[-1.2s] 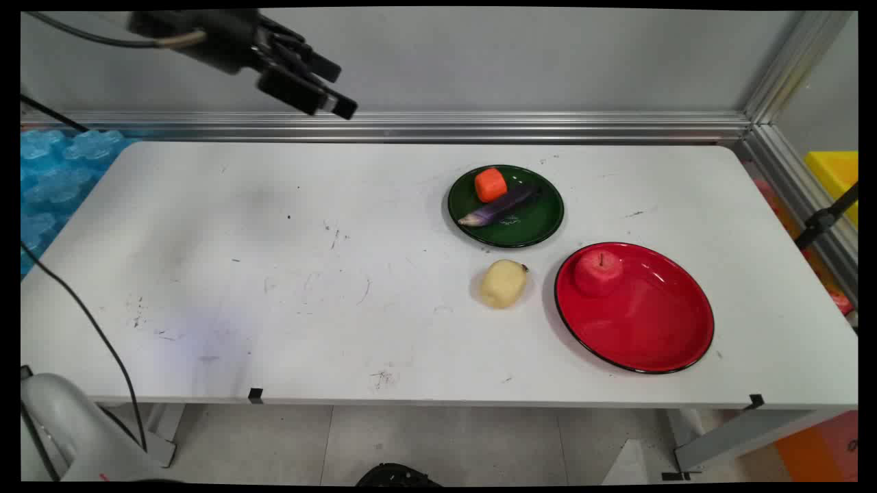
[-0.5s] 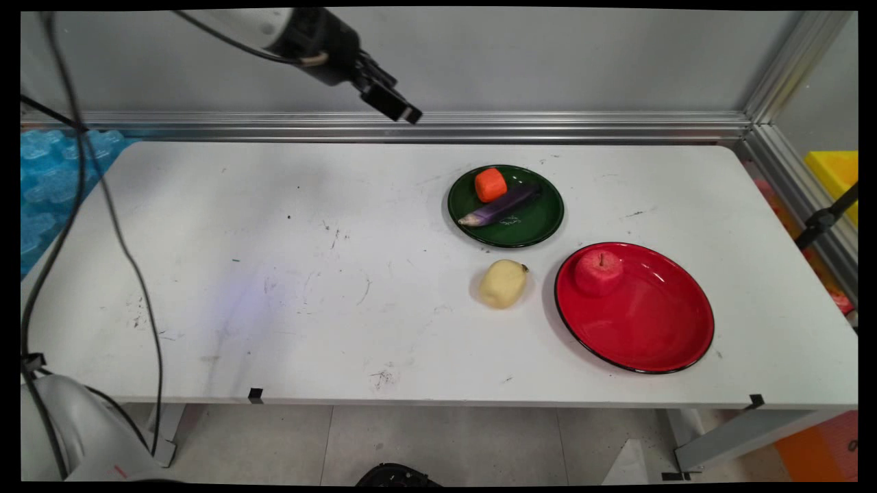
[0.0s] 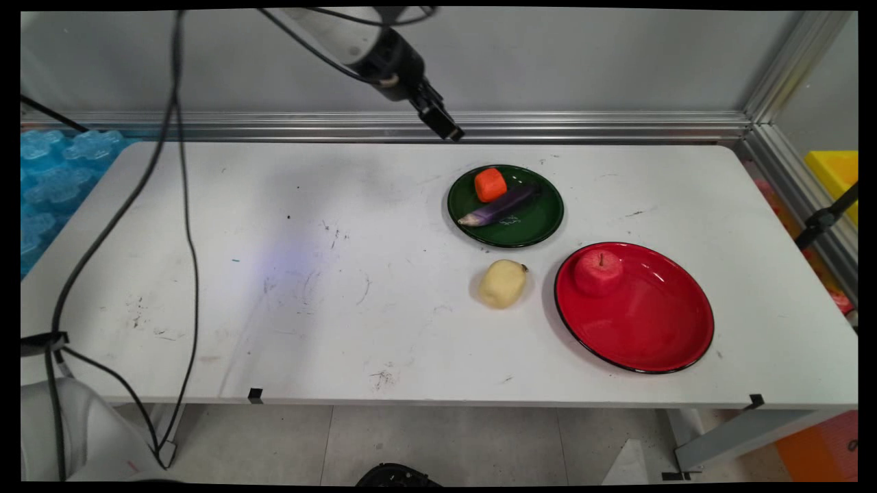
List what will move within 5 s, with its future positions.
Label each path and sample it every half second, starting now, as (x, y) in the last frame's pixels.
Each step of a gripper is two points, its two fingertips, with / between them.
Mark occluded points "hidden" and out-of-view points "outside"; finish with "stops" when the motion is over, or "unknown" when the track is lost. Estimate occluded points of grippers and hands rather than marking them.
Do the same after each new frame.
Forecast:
orange carrot piece: (491, 185) (491, 185) (491, 185) (491, 185) (495, 181) (481, 164) (460, 170) (446, 218) (438, 272) (447, 316) (456, 336)
black robot gripper: (456, 138)/(459, 133) (476, 173)/(480, 166) (480, 188)/(483, 173) (484, 199)/(485, 176) (485, 192)/(486, 174) (470, 175)/(474, 157) (446, 181)/(451, 162) (429, 230)/(437, 207) (420, 285)/(430, 259) (431, 330)/(442, 298) (443, 352)/(456, 310)

